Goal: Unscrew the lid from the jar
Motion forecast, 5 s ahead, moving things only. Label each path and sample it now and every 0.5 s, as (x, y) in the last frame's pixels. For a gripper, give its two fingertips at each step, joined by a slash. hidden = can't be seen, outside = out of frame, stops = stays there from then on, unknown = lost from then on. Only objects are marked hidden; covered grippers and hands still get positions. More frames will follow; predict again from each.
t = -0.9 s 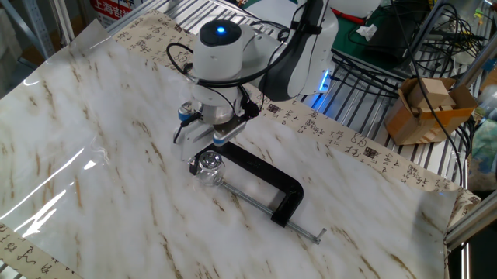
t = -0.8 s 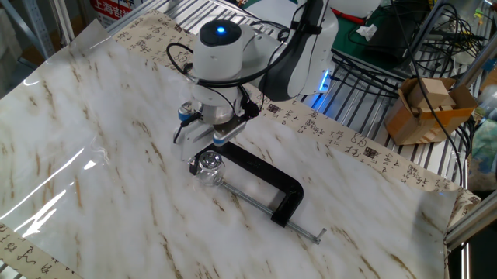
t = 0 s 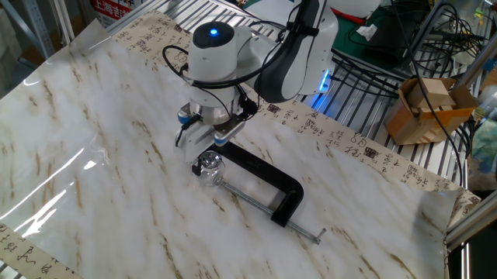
gripper: (222, 153)/(200, 173) (222, 153)/(200, 173) (221, 153)/(200, 173) (221, 153)/(200, 173) (221, 153)/(200, 173) (217, 157)/(205, 169) (216, 157)/(206, 169) (215, 156)/(208, 170) (213, 155)/(209, 170) (211, 154)/(212, 170) (209, 154)/(214, 170)

